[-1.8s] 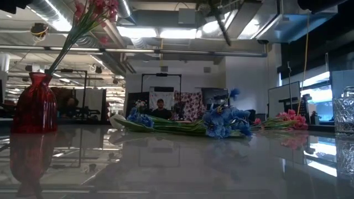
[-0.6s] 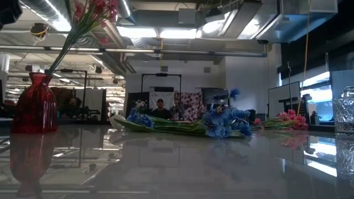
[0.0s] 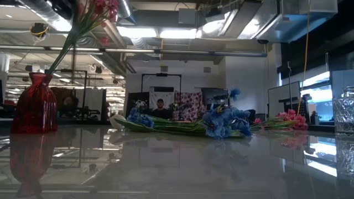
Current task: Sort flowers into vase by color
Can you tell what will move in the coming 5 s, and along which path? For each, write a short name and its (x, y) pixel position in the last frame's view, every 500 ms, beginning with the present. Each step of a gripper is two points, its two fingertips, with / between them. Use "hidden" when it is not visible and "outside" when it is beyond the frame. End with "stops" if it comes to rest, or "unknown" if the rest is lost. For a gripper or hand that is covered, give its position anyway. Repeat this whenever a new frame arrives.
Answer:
pink flower bunch: (79, 32) (79, 32) (79, 32) (78, 32) (77, 32) (73, 32) stops
pink flower bunch: (75, 19) (55, 21) (46, 23) (53, 26) (56, 29) (59, 30) (61, 30) stops
pink flower bunch: (278, 122) (278, 122) (278, 122) (278, 122) (278, 122) (278, 122) (278, 122) (278, 122) (278, 122) (277, 122) (264, 115)
robot's left gripper: outside outside outside (65, 3)/(65, 3) (71, 11)/(70, 8) (45, 30)/(40, 18) (33, 51)/(31, 41) (31, 6)/outside (44, 21)/(39, 9) (45, 28)/(40, 18) (19, 31)/(11, 18)
robot's right gripper: outside outside outside outside outside outside outside (220, 50)/(230, 52) (253, 99)/(268, 99) (262, 122)/(278, 122) (257, 120)/(258, 120)

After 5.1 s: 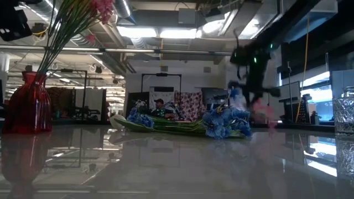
pink flower bunch: (259, 112) (215, 19) (224, 15) hidden hidden hidden hidden hidden hidden hidden (37, 19)
robot's left gripper: (19, 30)/(11, 17) outside outside outside outside outside outside outside outside outside outside
robot's right gripper: (248, 109)/(250, 109) (208, 15)/(208, 16) outside outside outside outside outside outside outside outside outside

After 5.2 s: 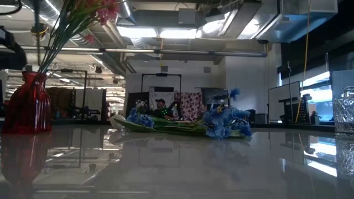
red glass vase: (28, 104) (28, 104) (28, 104) (22, 104) (6, 102) (6, 104) (2, 111) hidden hidden hidden hidden
pink flower bunch: (71, 32) (70, 32) (70, 32) (63, 31) (39, 27) (38, 25) (29, 20) (27, 18) (25, 16) (24, 12) (20, 7)
pink flower bunch: (65, 30) (65, 30) (65, 30) (57, 29) (30, 25) (29, 24) (21, 19) (19, 17) (17, 15) (15, 12) (11, 8)
pink flower bunch: (37, 19) (48, 21) (35, 24) (24, 26) (11, 25) (10, 24) (9, 19) (8, 18) (8, 16) (7, 13) (5, 8)

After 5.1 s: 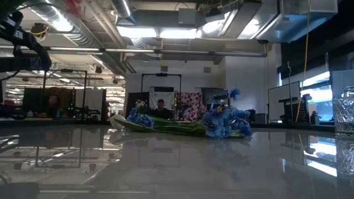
pink flower bunch: (19, 6) (19, 6) (18, 5) (18, 5) (18, 5) (18, 5) (18, 5) (19, 8) (23, 19) (25, 22) (25, 22)
pink flower bunch: (10, 7) (10, 6) (9, 6) (9, 6) (9, 6) (9, 6) (9, 6) (10, 9) (15, 19) (18, 22) (18, 22)
pink flower bunch: (4, 7) (4, 6) (4, 6) (4, 6) (4, 6) (4, 6) (4, 6) (5, 9) (8, 19) (10, 22) (10, 22)
robot's right gripper: outside outside outside outside outside outside outside outside (205, 1)/(208, 16) (171, 60)/(178, 70) (133, 100)/(144, 102)

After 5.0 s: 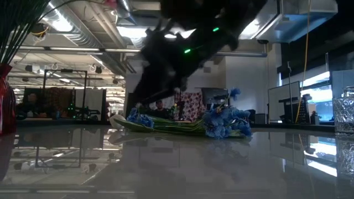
white calla lily: (160, 128) (160, 128) (153, 129) (187, 46) (263, 13) (312, 22) (320, 22) (315, 26) (313, 27) (314, 17) (290, 14)
robot's right gripper: (133, 100)/(144, 102) (130, 126)/(138, 125) (132, 126)/(133, 126) (163, 28)/(163, 29) outside outside outside outside outside outside outside

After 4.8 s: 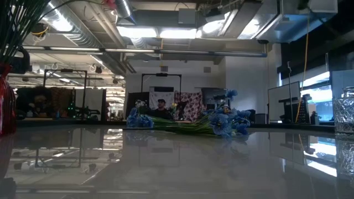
white calla lily: (314, 14) (254, 15) hidden hidden hidden (194, 7) (193, 7) (183, 11) (171, 17) (173, 21) (182, 15)
robot's left gripper: outside outside outside outside outside outside outside outside (179, 1)/(179, 1) (182, 6)/(182, 6) (179, 6)/(180, 1)

